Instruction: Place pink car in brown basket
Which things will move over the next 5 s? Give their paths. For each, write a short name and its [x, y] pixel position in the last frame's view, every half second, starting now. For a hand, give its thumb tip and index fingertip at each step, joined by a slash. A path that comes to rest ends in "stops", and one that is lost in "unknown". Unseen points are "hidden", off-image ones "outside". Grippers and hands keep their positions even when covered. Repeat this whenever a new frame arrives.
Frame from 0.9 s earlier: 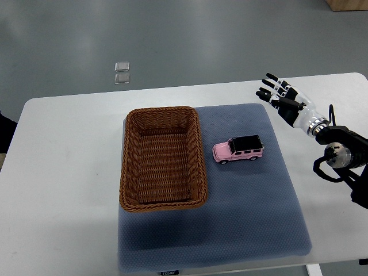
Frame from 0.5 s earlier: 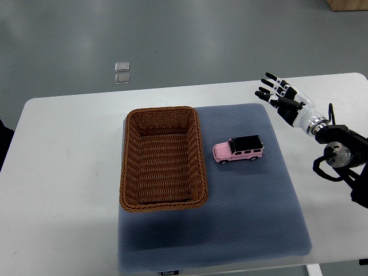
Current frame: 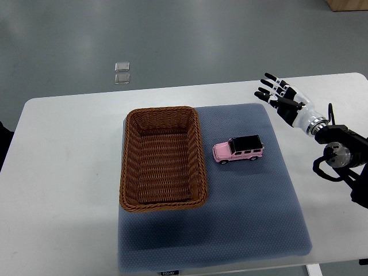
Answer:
pink toy car: [238, 150] [238, 150] [238, 150] [238, 150] [238, 150] [238, 150] [238, 150] [239, 150] [224, 140] [199, 125] [172, 121]
black and white robot hand: [255, 93]/[265, 74] [255, 94]/[265, 74] [253, 97]/[261, 73] [251, 103]/[255, 76] [252, 124]/[243, 95] [253, 144]/[230, 114] [250, 158]/[223, 128] [246, 158]/[225, 137] [230, 146]/[212, 130] [206, 131]/[188, 114] [183, 122]/[165, 104]

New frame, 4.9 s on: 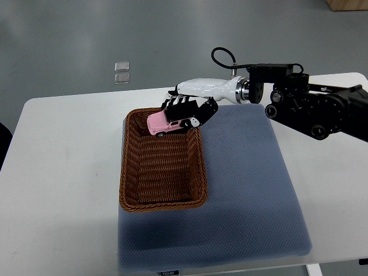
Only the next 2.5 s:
pink toy car: [173, 119] [170, 129] [167, 139] [164, 147] stops
black and white robot hand: [181, 124]/[162, 108] [194, 113]/[181, 89] [207, 101]/[200, 69] [228, 91]/[229, 57] [270, 88]/[285, 69] [270, 87]/[284, 68]

